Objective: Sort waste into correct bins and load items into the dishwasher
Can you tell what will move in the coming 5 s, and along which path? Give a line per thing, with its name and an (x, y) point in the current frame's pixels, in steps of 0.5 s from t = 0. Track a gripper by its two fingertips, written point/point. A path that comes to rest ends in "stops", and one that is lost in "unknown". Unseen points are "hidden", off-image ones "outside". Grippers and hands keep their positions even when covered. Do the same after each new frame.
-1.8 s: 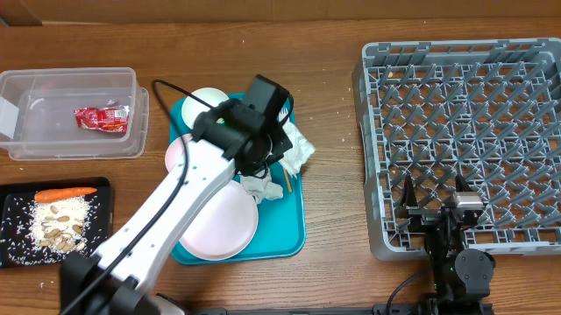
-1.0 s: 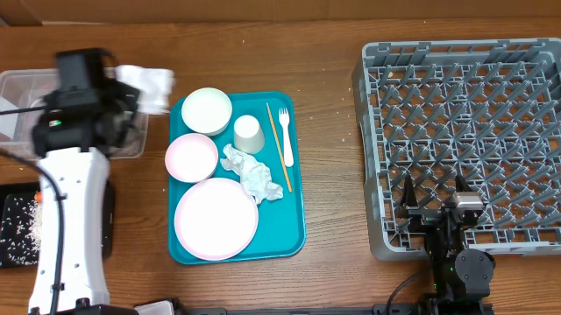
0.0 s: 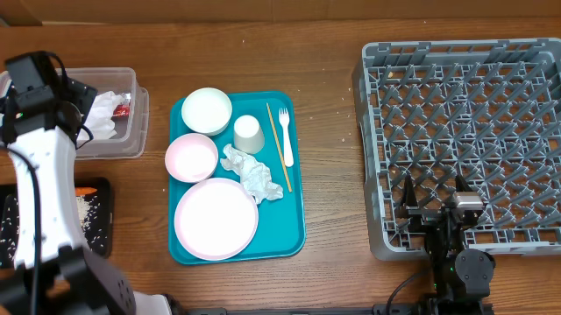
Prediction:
robot's left gripper: (62, 135)/(79, 94) (159, 141)/(188, 107) (244, 173)/(281, 158) (262, 188)/(294, 176) (266, 189)/(291, 178) (259, 183)/(283, 174) (262, 183)/(285, 176) (257, 188)/(279, 180) (256, 185)/(275, 178) (263, 189)/(280, 183) (270, 188)/(270, 188)

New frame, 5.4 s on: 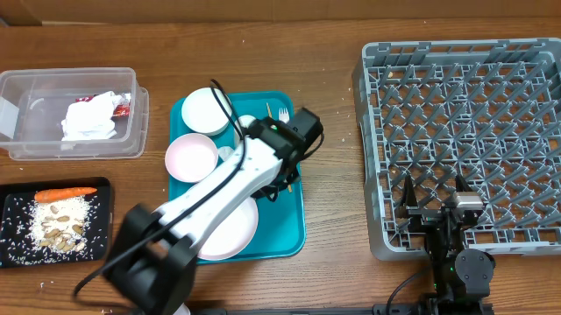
crumpled white tissue: (246, 169) (166, 132) (85, 94) (73, 106) (61, 117) (54, 123) stops
robot's left gripper: (265, 183)/(265, 183) (227, 150)/(227, 150) (132, 99)/(132, 99) (53, 108)/(63, 92) (58, 114)/(89, 76) (149, 120)/(187, 94) (187, 131)/(230, 114) (73, 178)/(99, 131) (65, 194)/(85, 144) stops
robot's right gripper: (401, 178)/(447, 177) (401, 178)/(447, 177) (401, 178)/(447, 177) (401, 178)/(447, 177) (401, 178)/(447, 177) (401, 178)/(447, 177) (401, 178)/(448, 177) (401, 178)/(447, 177) (401, 178)/(447, 177) (363, 212)/(385, 182) (376, 211)/(395, 175)

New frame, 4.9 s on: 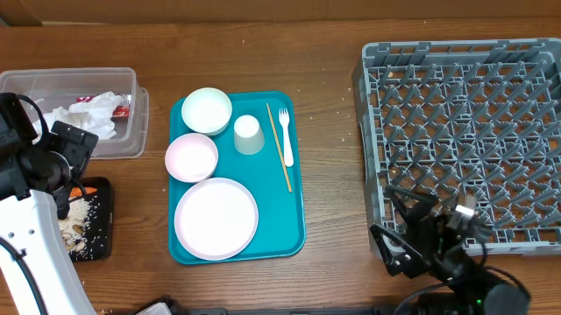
white cup: (248, 134) (248, 134) (248, 134) (248, 134) (248, 134) (252, 119) (272, 115) (240, 130) stops
robot's right gripper: (372, 221)/(387, 185) (326, 133)/(356, 107) (237, 121)/(273, 102) (226, 134)/(259, 114) (228, 136)/(260, 117) (232, 130)/(255, 118) (276, 81)/(308, 73) (377, 61)/(417, 62) (247, 119)/(278, 104) (227, 140)/(263, 120) (235, 188)/(264, 170)

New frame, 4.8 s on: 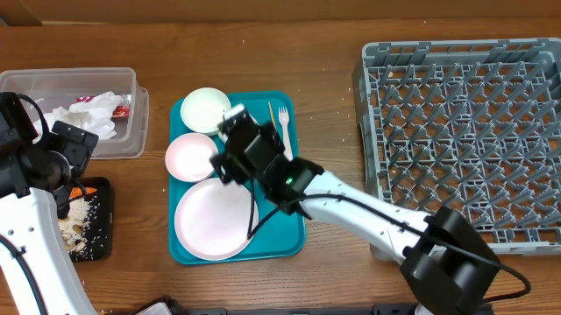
pink plate: (216, 219) (216, 219) (217, 219) (224, 216) (281, 176) (447, 68) (479, 70) (474, 80) (470, 90) (466, 98) (466, 98)
robot's right gripper: (220, 159)/(255, 135) (237, 204)/(262, 193) (240, 217)/(259, 211) (262, 214)/(262, 214) (317, 182)/(317, 182) (495, 91)/(495, 91) (500, 93)/(502, 94) (374, 71)/(413, 68) (220, 142)/(243, 127) (194, 171)/(218, 166) (214, 169)/(227, 168)

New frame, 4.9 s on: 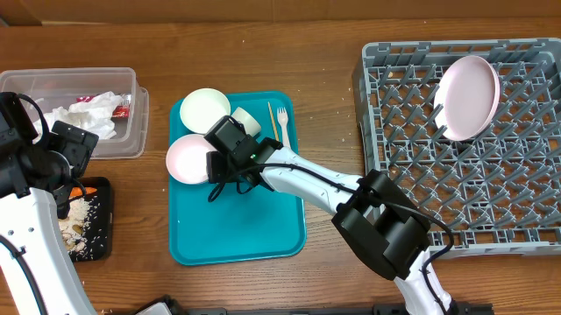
pink bowl: (193, 159) (198, 174) (368, 94) hidden hidden hidden (537, 92) (520, 97) stops
robot's right gripper: (210, 170)/(229, 168) (224, 172)/(224, 172) (422, 110)/(422, 110) outside outside outside (511, 110)/(533, 111) (496, 21)/(539, 40) (245, 82)/(281, 65) (223, 119)/(253, 103) (236, 133)/(261, 118)

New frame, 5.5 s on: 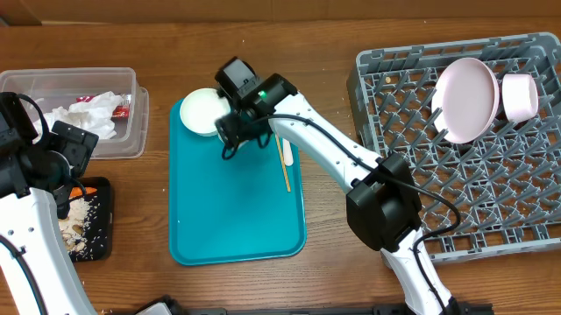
white cup: (239, 129) (239, 129) hidden (266, 135) (267, 135) (268, 136) (269, 136) (263, 134) (233, 137) (204, 147) (184, 161)
white bowl: (205, 112) (205, 112) (205, 112) (208, 132) (218, 130) (225, 131) (228, 133) (243, 118) (328, 61) (441, 87) (509, 129)
robot's right gripper: (224, 137)/(249, 124) (178, 122)/(202, 104) (184, 144)/(205, 127) (203, 161)/(218, 142) (204, 144)/(207, 140) (201, 148)/(214, 137) (213, 157)/(217, 153) (198, 130)/(198, 130) (333, 38)/(333, 38) (429, 62)/(429, 62) (517, 133)/(517, 133)

